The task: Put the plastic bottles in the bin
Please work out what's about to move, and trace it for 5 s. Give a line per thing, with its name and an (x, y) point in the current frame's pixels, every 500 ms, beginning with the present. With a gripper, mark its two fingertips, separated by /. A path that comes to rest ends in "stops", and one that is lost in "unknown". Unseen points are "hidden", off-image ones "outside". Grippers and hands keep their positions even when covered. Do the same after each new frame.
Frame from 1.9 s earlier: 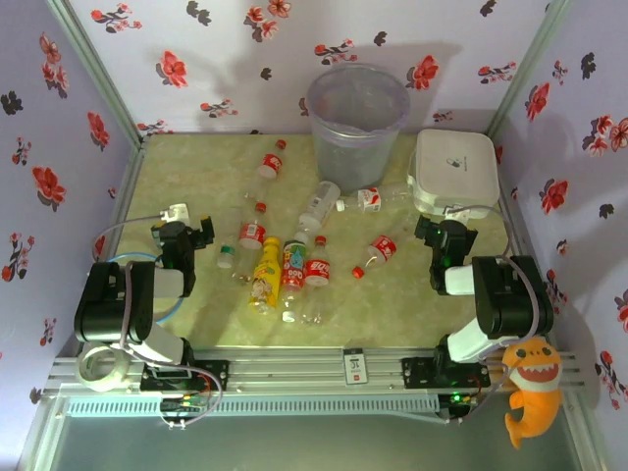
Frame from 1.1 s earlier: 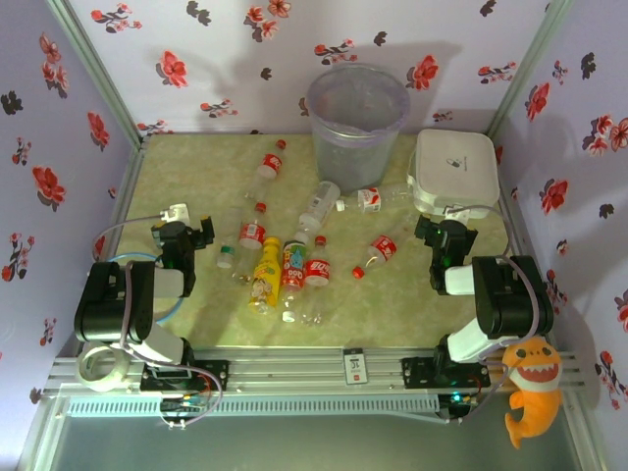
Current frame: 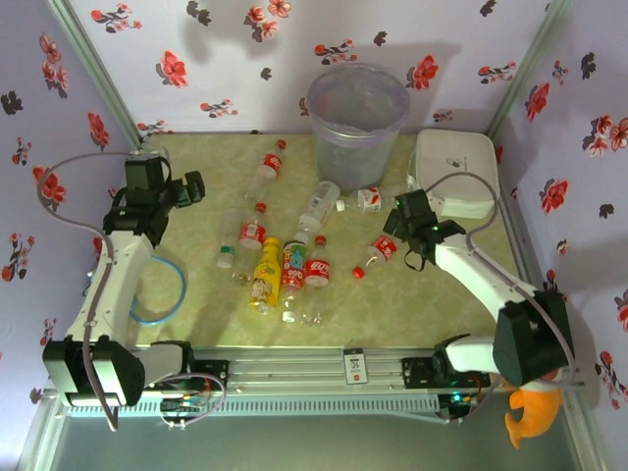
red-label cola bottle: (385, 246) (386, 246) (395, 241) (407, 171) (399, 141) (386, 125) (373, 109) (360, 133) stops
robot's left gripper: (151, 185)/(189, 175) (160, 196)/(196, 187) (160, 196)/(196, 188) (162, 197)/(198, 189) (168, 198)/(204, 192) (168, 198)/(205, 193) (168, 198)/(206, 193) stops
robot's right gripper: (409, 217)/(439, 234) (395, 226)/(419, 243) (401, 227)/(416, 237) (424, 150)/(442, 160) (414, 57)/(431, 68) (396, 31)/(413, 42) (377, 78)/(395, 87) (373, 77)/(396, 88) (396, 66)/(423, 80) (431, 171)/(449, 189) (417, 183)/(427, 206)

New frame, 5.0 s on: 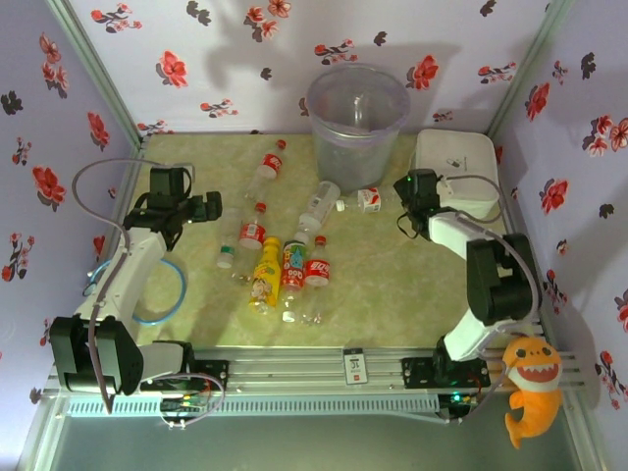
red-label cola bottle: (359, 130) (359, 130) (359, 130) (359, 130) (359, 130) (359, 130) (359, 130) (359, 130) (359, 130) (353, 132) (347, 134)
white-capped bottle with red and white label: (376, 199) (376, 198) (375, 196) (374, 201) (391, 231) (403, 192) (407, 96) (387, 60) (373, 112) (368, 123) (362, 135)
robot's left gripper: (173, 200)/(210, 195) (171, 200)/(209, 196) (168, 199)/(206, 195) (167, 198)/(205, 195) (166, 198)/(204, 194) (166, 198)/(204, 194) (166, 198)/(204, 194) (166, 198)/(205, 194) (167, 198)/(205, 195) (167, 199)/(206, 195) (182, 210)/(216, 208)
robot's right gripper: (417, 183)/(427, 205) (410, 176)/(417, 206) (407, 171)/(412, 198) (404, 182)/(411, 204) (412, 204)/(424, 220) (431, 152)/(445, 168) (432, 43)/(449, 57) (397, 16)/(415, 25) (377, 77)/(396, 80) (373, 72)/(401, 76) (400, 57)/(434, 67)

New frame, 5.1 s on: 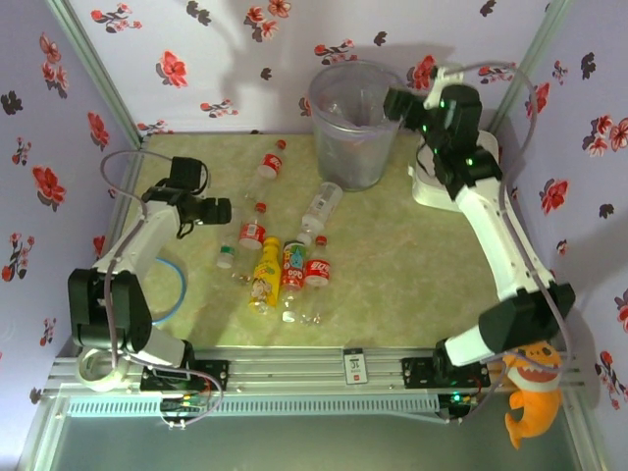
clear bottle with green label: (230, 237) (230, 237) (230, 237) (230, 229) (244, 193) (266, 186) (275, 184) (283, 177) (315, 147) (351, 111) (373, 97)
robot's left gripper: (188, 210)/(221, 208) (206, 217)/(235, 214) (216, 226)/(239, 224) (218, 216)/(236, 214) (231, 182)/(245, 172) (251, 176)/(261, 165) (261, 176)/(270, 165) (258, 176)/(275, 156) (213, 196)/(237, 179) (202, 229)/(230, 217) (203, 235)/(232, 226)
robot's right gripper: (408, 86)/(442, 98) (407, 184)/(437, 195) (405, 187)/(435, 197) (379, 196)/(407, 204) (298, 203)/(321, 207) (269, 196)/(285, 201) (275, 192)/(284, 195) (286, 184)/(295, 187) (347, 117)/(359, 120) (385, 80)/(398, 83) (381, 101)/(394, 102)

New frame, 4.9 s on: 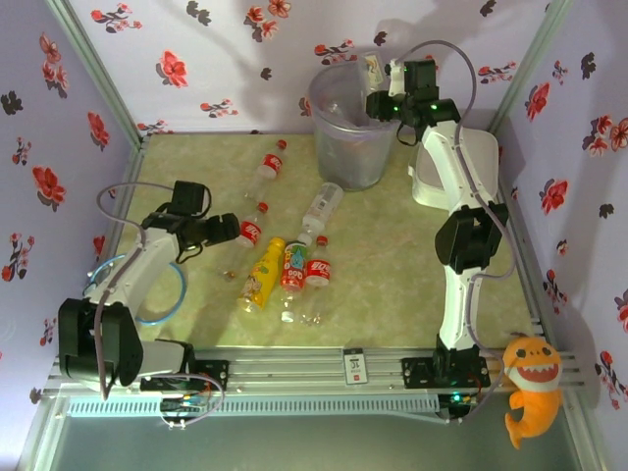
clear bottle with green label: (373, 89) (373, 126) stops
red-label cola bottle: (245, 242) (245, 242) (245, 242) (245, 242) (245, 242) (245, 242) (240, 237) (235, 209) (238, 196) (245, 188) (253, 183)
robot's left gripper: (202, 234)/(231, 224) (205, 237)/(234, 229) (201, 230)/(233, 224) (213, 220)/(247, 219) (229, 218)/(259, 219) (239, 219)/(260, 220) (238, 217)/(258, 218) (229, 187)/(249, 185) (223, 173)/(238, 162) (226, 170)/(238, 156) (221, 168)/(240, 146)
robot's right gripper: (381, 100)/(394, 102) (379, 100)/(397, 101) (383, 89)/(403, 90) (398, 116)/(423, 120) (397, 201)/(422, 208) (397, 216)/(421, 226) (380, 206)/(404, 214) (306, 203)/(330, 205) (245, 195)/(267, 196) (234, 194)/(252, 197) (239, 198)/(251, 200)

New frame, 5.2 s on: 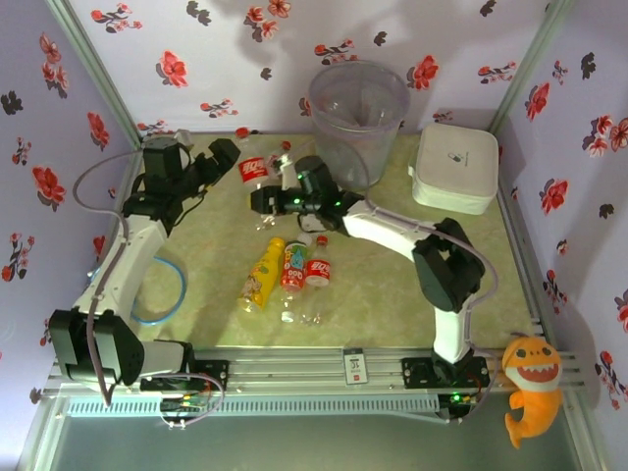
red-label cola bottle: (256, 181) (321, 79) (351, 56) (350, 76) (347, 89) (355, 129) stops
yellow bottle: (262, 276) (262, 276) (262, 276) (262, 276) (262, 276) (256, 273) (256, 258) (259, 221) (269, 174) (274, 172) (277, 171)
robot's left gripper: (213, 168)/(232, 144) (206, 198)/(229, 177) (217, 226)/(248, 216) (231, 247)/(261, 246) (240, 261)/(268, 261) (245, 267)/(269, 269) (249, 258)/(269, 259) (242, 207)/(261, 204) (259, 174)/(271, 164) (267, 174)/(276, 163) (267, 173)/(277, 162)
robot's right gripper: (254, 190)/(267, 191) (319, 96)/(333, 98) (350, 74)/(364, 77) (352, 96)/(366, 98) (347, 106)/(369, 109) (347, 103)/(372, 107) (362, 92)/(390, 95) (326, 162)/(350, 161) (289, 190)/(311, 187) (276, 195)/(299, 193) (276, 194)/(293, 194)

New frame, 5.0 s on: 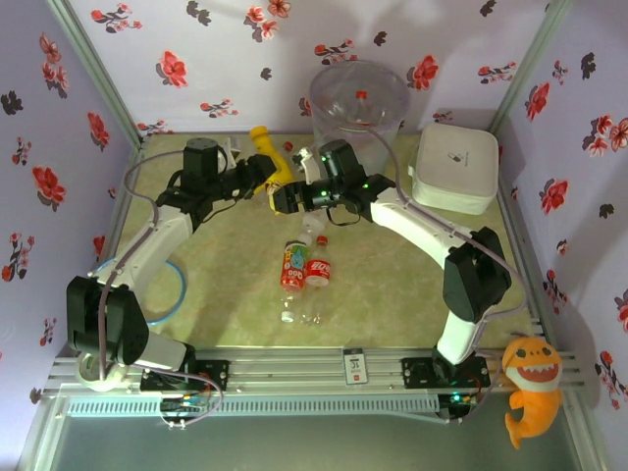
red-label cola bottle: (358, 130) (358, 130) (358, 130) (358, 130) (358, 130) (358, 130) (348, 133) (340, 138) stops
yellow bottle: (277, 171) (287, 161) (330, 113) (376, 63) (385, 69) (382, 72) (376, 100) (369, 124) (362, 130) stops
robot's left gripper: (267, 173)/(276, 162) (260, 182)/(276, 160) (246, 201)/(264, 180) (245, 212)/(264, 191) (245, 217)/(264, 197) (246, 217)/(264, 196) (241, 217)/(262, 199) (231, 184)/(261, 176) (248, 170)/(277, 171) (256, 180)/(275, 182) (256, 182)/(270, 184)
robot's right gripper: (276, 194)/(293, 194) (280, 190)/(298, 190) (325, 142)/(345, 143) (381, 86)/(405, 88) (384, 98)/(407, 100) (384, 101)/(407, 102) (381, 100)/(409, 102) (382, 82)/(412, 84) (388, 91)/(419, 93) (395, 134)/(425, 137) (380, 174)/(408, 180)

